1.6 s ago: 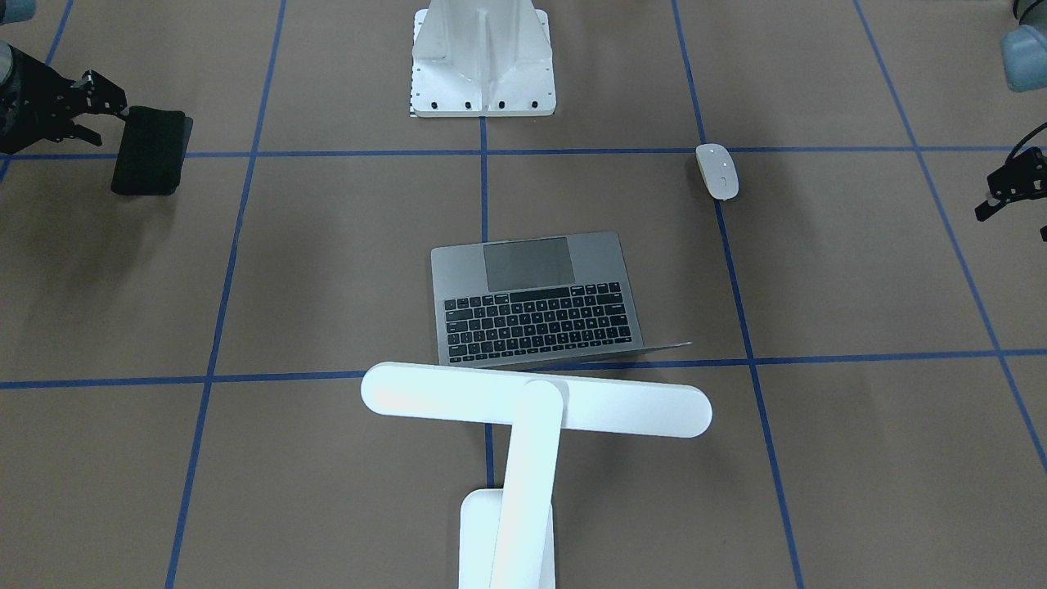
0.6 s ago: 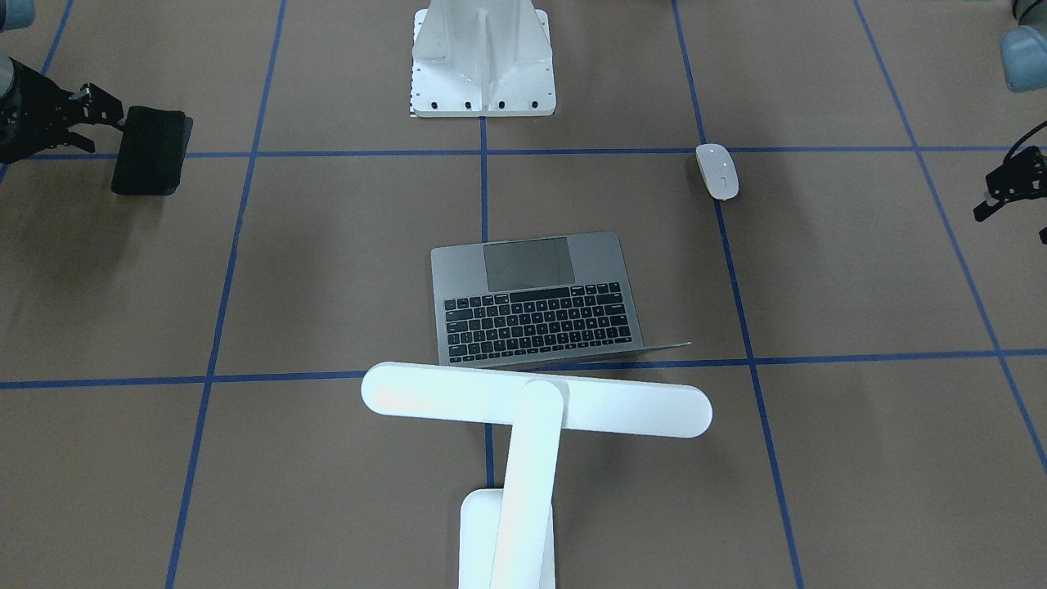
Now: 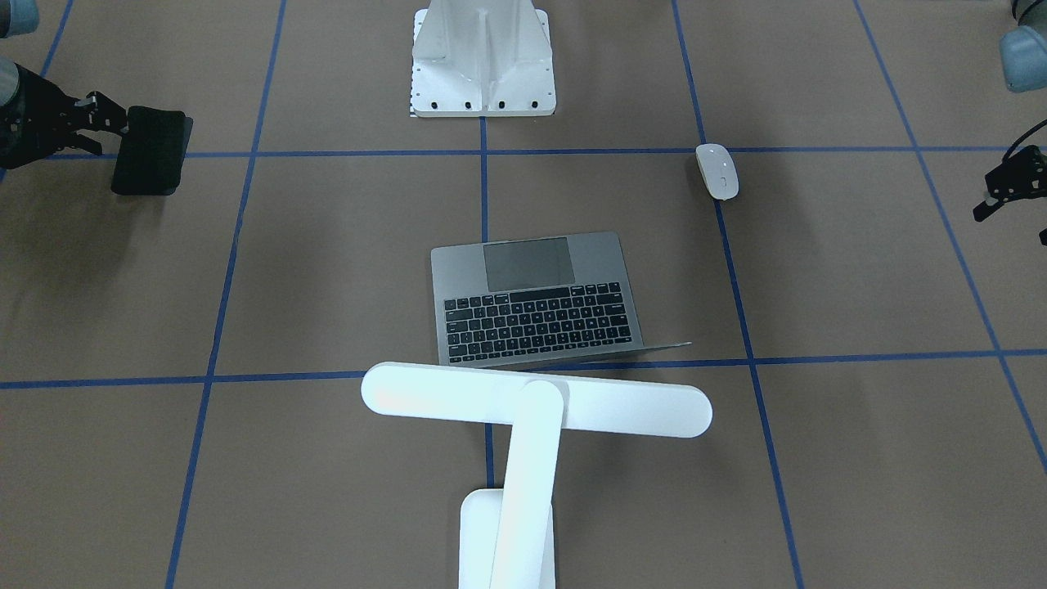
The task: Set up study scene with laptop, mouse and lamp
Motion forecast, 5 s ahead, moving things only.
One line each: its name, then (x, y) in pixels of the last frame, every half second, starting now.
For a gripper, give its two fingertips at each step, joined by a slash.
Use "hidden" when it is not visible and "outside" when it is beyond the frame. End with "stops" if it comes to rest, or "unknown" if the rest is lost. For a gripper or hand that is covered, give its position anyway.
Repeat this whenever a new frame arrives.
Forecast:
robot's right gripper: (136, 139)/(103, 151) (139, 144)/(106, 156) (142, 148)/(113, 158) (142, 151)/(116, 159) stops

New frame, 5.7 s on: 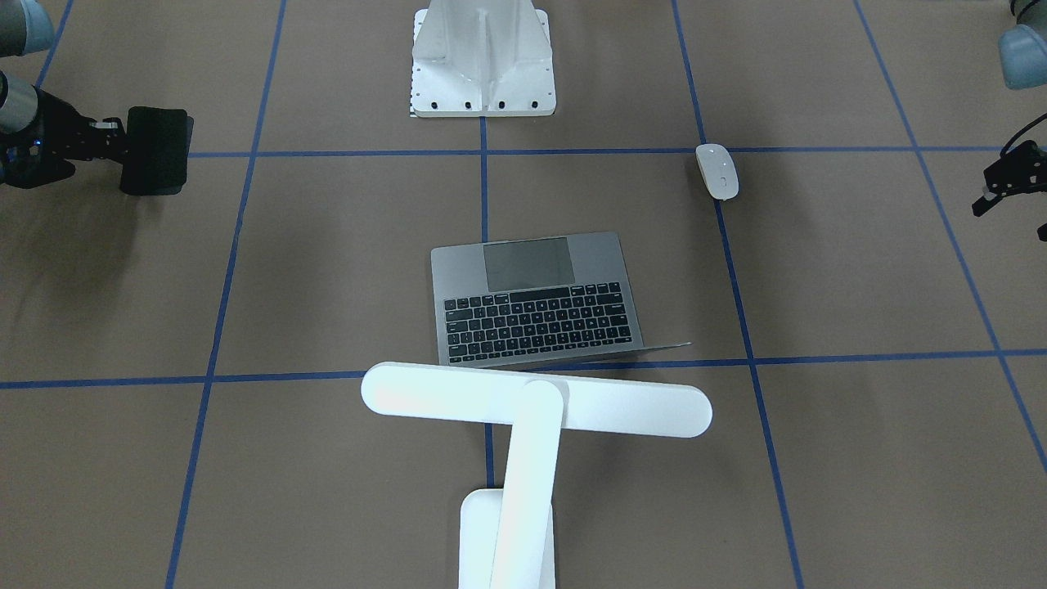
black mouse pad: (157, 151) (158, 153) (159, 156) (165, 170) (175, 191) (189, 220) (203, 249) (219, 269) (240, 259) (261, 249) (281, 250)
robot's right gripper: (134, 157)/(128, 159) (133, 157)/(130, 158) (132, 163)/(131, 164) (141, 177)/(140, 177) (143, 197)/(142, 197) (152, 222)/(150, 222) (165, 244)/(163, 245) (201, 259)/(199, 260) (243, 242)/(241, 242) (262, 238)/(260, 238) (272, 238)/(270, 238)

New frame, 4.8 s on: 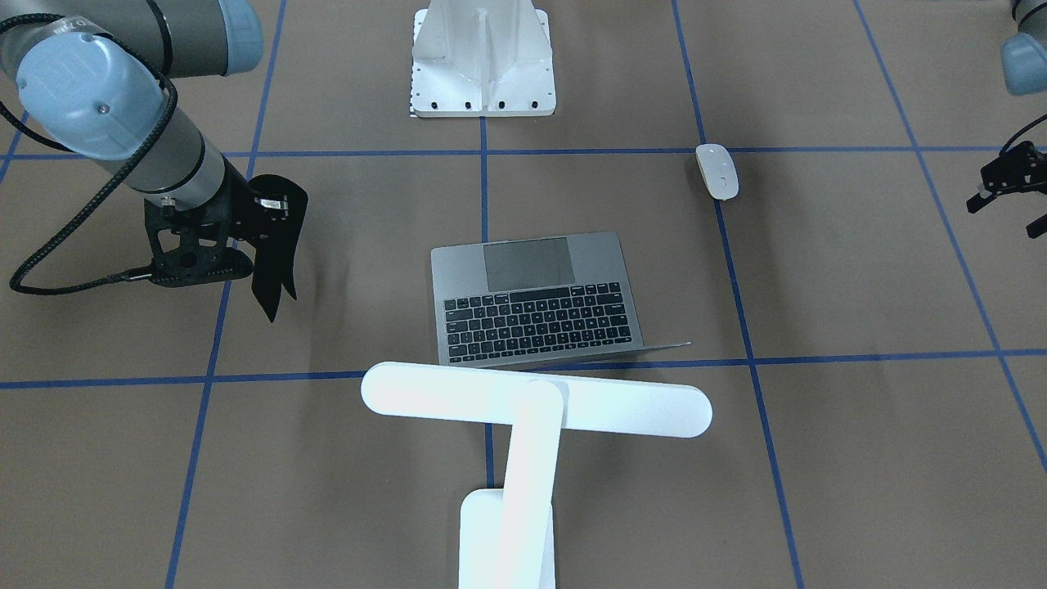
black mouse pad: (275, 242) (291, 263) (307, 284) (321, 301) stops
robot's left gripper: (1028, 234)/(972, 210) (1028, 237)/(973, 213) (1028, 237)/(973, 213) (1030, 237)/(973, 216) (1009, 226)/(953, 217) (949, 207)/(896, 205) (885, 200)/(834, 199) (824, 192)/(775, 191) (779, 180)/(730, 180) (758, 175)/(709, 174) (743, 176)/(694, 174)
robot's right gripper: (267, 241)/(266, 241) (272, 233)/(269, 234) (283, 235)/(256, 239) (296, 225)/(225, 237) (250, 223)/(176, 239) (219, 225)/(143, 243) (216, 225)/(141, 244) (214, 226)/(139, 246) (210, 234)/(137, 256) stops

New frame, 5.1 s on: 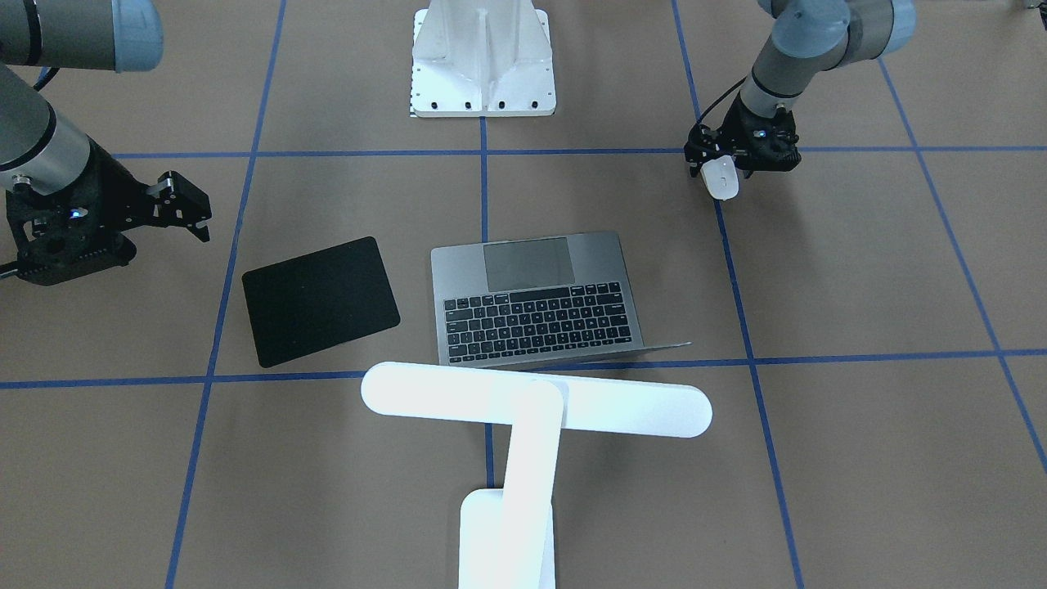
white computer mouse: (717, 170) (717, 170) (715, 171) (713, 171) (710, 172) (708, 171) (705, 171) (689, 169) (658, 166) (627, 163) (585, 168)
robot's left gripper: (743, 176)/(694, 175) (744, 174)/(696, 173) (739, 171)/(693, 169) (734, 170)/(691, 169) (728, 170)/(689, 169) (723, 172)/(688, 171) (720, 174)/(686, 173) (715, 170)/(682, 169) (703, 167)/(670, 164) (648, 163)/(613, 160) (602, 168)/(566, 162)

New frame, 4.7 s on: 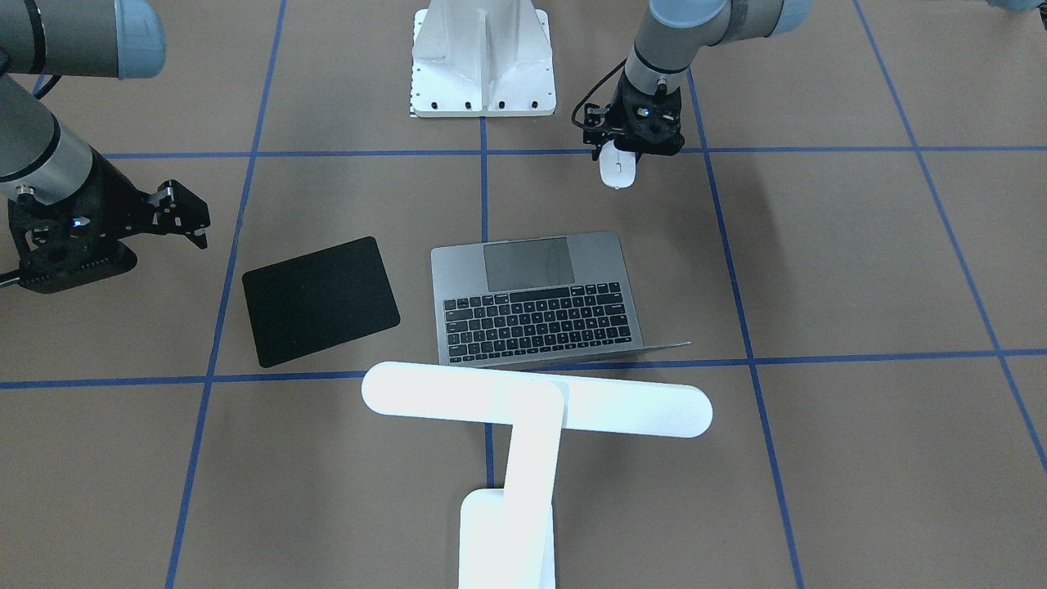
white computer mouse: (617, 162) (569, 171) (522, 182) (480, 200) (439, 218) (417, 240) (395, 263) (373, 285) (377, 288) (383, 290) (390, 292)
robot's left gripper: (632, 162)/(597, 159) (581, 172)/(544, 166) (535, 183)/(496, 177) (493, 197)/(452, 191) (462, 216)/(420, 210) (420, 235)/(377, 230) (396, 244)/(352, 239) (385, 253)/(340, 247) (383, 255)/(333, 247) (381, 246)/(322, 236) (444, 202)/(377, 189)
robot's right gripper: (202, 241)/(129, 262) (201, 244)/(128, 265) (200, 246)/(127, 266) (200, 247)/(127, 267) (199, 249)/(126, 269) (196, 251)/(122, 270) (194, 251)/(120, 270) (193, 251)/(119, 271) (187, 253)/(112, 271) (178, 255)/(101, 273) (98, 278)/(13, 291)

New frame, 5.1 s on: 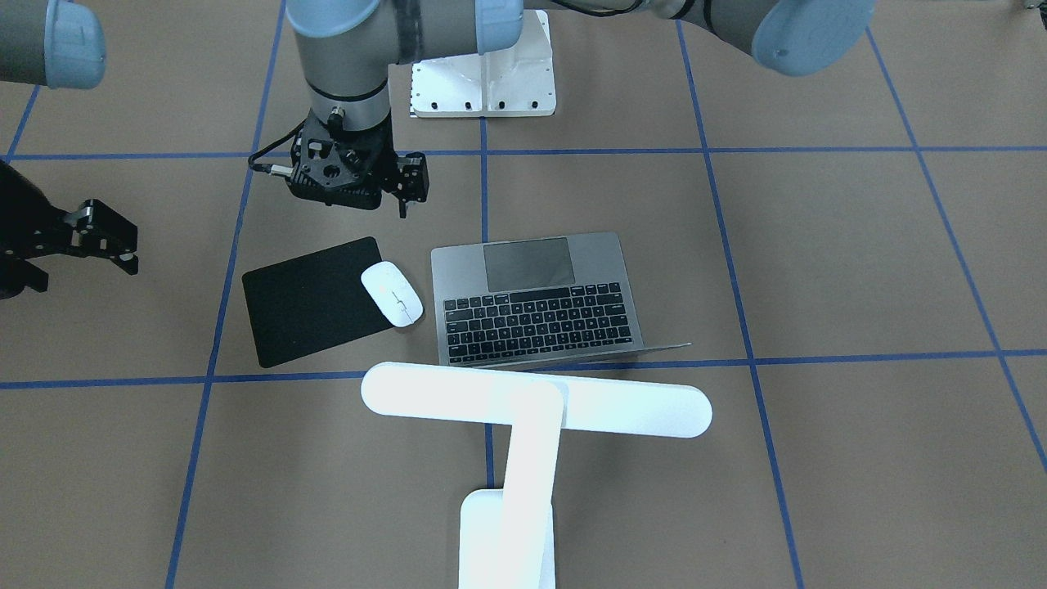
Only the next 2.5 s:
robot's left gripper: (475, 198)/(408, 182) (633, 186)/(564, 167) (802, 208)/(729, 185) (1042, 251)/(962, 233) outside outside
robot's right gripper: (69, 288)/outside outside outside outside outside outside

